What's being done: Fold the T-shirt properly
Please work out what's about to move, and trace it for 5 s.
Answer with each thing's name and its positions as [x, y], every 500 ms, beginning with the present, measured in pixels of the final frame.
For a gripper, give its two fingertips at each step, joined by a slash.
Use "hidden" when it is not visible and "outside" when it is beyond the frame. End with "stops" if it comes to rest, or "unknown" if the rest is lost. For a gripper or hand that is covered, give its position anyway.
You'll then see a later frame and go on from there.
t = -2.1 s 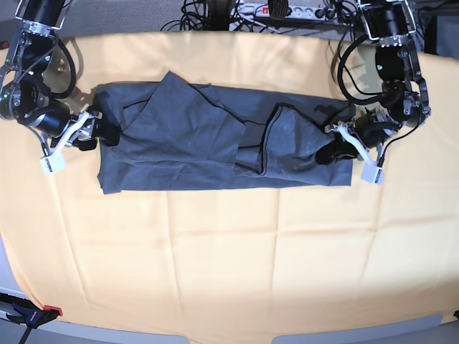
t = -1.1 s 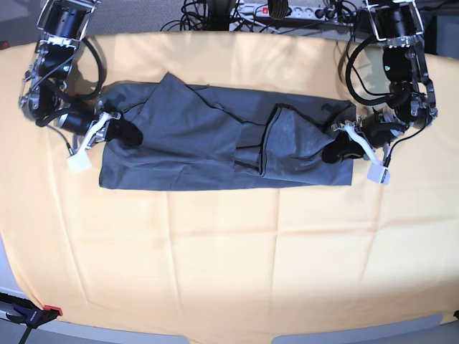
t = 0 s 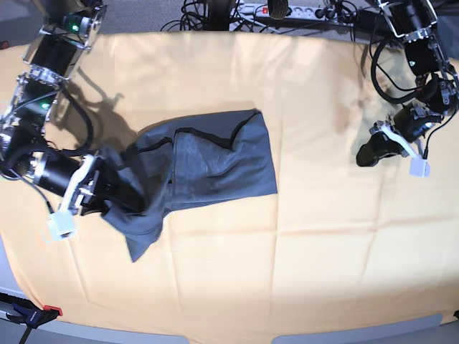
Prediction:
dark blue T-shirt: [198, 170] [217, 164] [235, 151] [250, 137] [252, 138] [252, 138] [252, 138] [251, 140] [249, 145] [247, 152] [248, 157]
robot's left gripper: [361, 164]/[361, 164] [361, 164]/[361, 164] [361, 164]/[361, 164] [362, 165]/[361, 165] [355, 162]/[355, 162] [354, 160]/[354, 160] [354, 160]/[354, 160] [354, 160]/[354, 159] [354, 159]/[354, 159] [350, 160]/[350, 159] [270, 114]/[269, 114]
robot's right gripper: [134, 214]/[132, 216] [229, 182]/[227, 185] [276, 151]/[259, 184] [220, 214]/[220, 215] [241, 167]/[240, 168] [287, 163]/[274, 193] [289, 175]/[276, 201] [279, 185]/[278, 187] [269, 220]/[268, 221] [270, 238]/[260, 249] [205, 226]/[204, 227]

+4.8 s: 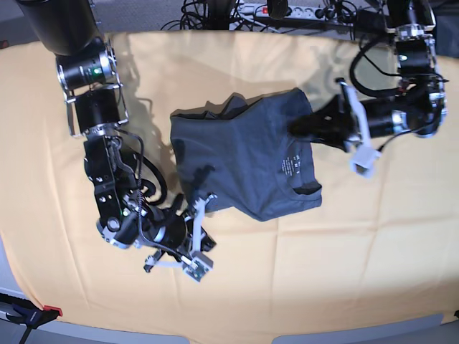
dark blue T-shirt: [246, 156] [250, 160] [254, 164] [257, 168] [257, 168] [256, 164] [240, 162] [233, 157] stops
robot's left gripper: [296, 136]/[296, 136] [264, 103]/[264, 102] [298, 155]/[298, 155] [286, 141]/[286, 141] [288, 121]/[288, 121] [291, 143]/[291, 142] [268, 199]/[267, 199] [286, 223]/[286, 223] [269, 222]/[269, 221] [263, 184]/[262, 184] [298, 206]/[297, 206]
robot's right gripper: [220, 249]/[219, 250] [208, 213]/[207, 213] [183, 173]/[183, 173] [179, 208]/[178, 208] [218, 220]/[217, 221] [216, 188]/[216, 188] [208, 120]/[207, 121] [185, 122]/[184, 122] [215, 126]/[214, 127] [208, 113]/[207, 114] [193, 125]/[192, 125]

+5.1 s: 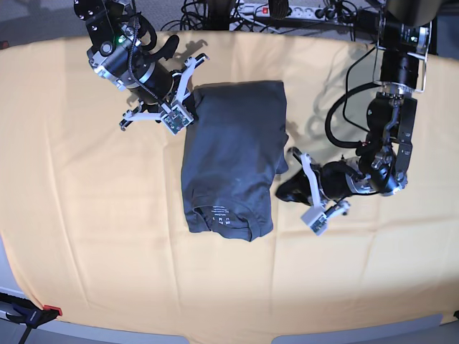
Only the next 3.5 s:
robot's left gripper: [282, 197]/[282, 197] [256, 151]/[256, 151] [282, 156]/[282, 156] [338, 150]/[338, 150] [367, 90]/[367, 89] outside outside outside
robot's right gripper: [199, 121]/[198, 122] [230, 107]/[230, 108] [191, 118]/[190, 119] [155, 147]/[154, 148] [85, 77]/[84, 78] outside outside outside

